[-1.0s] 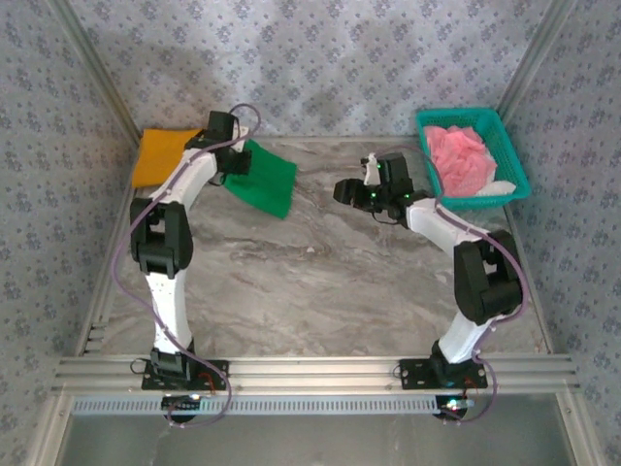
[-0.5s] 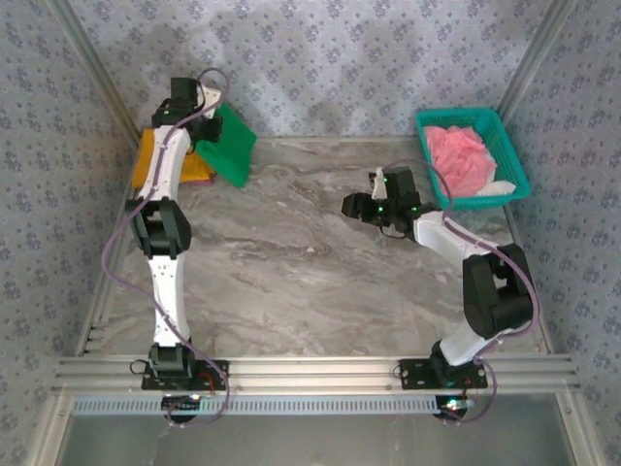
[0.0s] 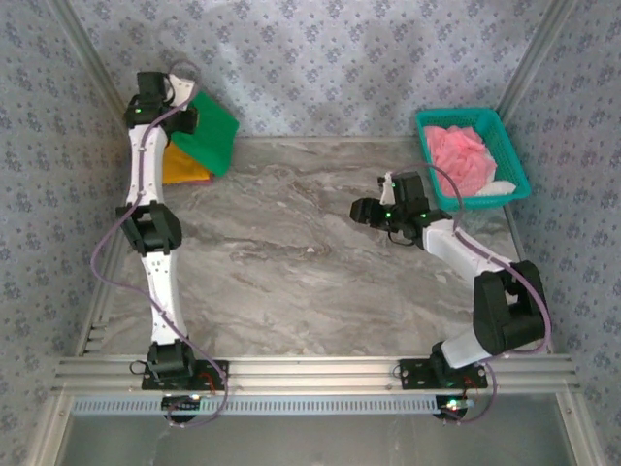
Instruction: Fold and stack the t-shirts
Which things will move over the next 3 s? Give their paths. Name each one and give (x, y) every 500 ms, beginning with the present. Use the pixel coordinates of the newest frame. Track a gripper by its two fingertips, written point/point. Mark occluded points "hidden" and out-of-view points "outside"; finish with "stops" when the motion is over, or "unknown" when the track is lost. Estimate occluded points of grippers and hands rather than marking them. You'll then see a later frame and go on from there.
green t-shirt: (204, 133) (188, 134) (185, 145) stops
robot's left gripper: (191, 118)/(192, 118) (171, 129)/(173, 129) (112, 136)/(137, 135) (124, 155)/(165, 147) (164, 251)/(198, 243) (176, 222)/(208, 219) (176, 222)/(208, 219)
robot's right gripper: (352, 211)/(367, 215) (357, 217)/(372, 221) (360, 206)/(379, 210) (402, 200)/(438, 205) (420, 230)/(454, 235) (417, 219)/(450, 222) (416, 219)/(449, 222)

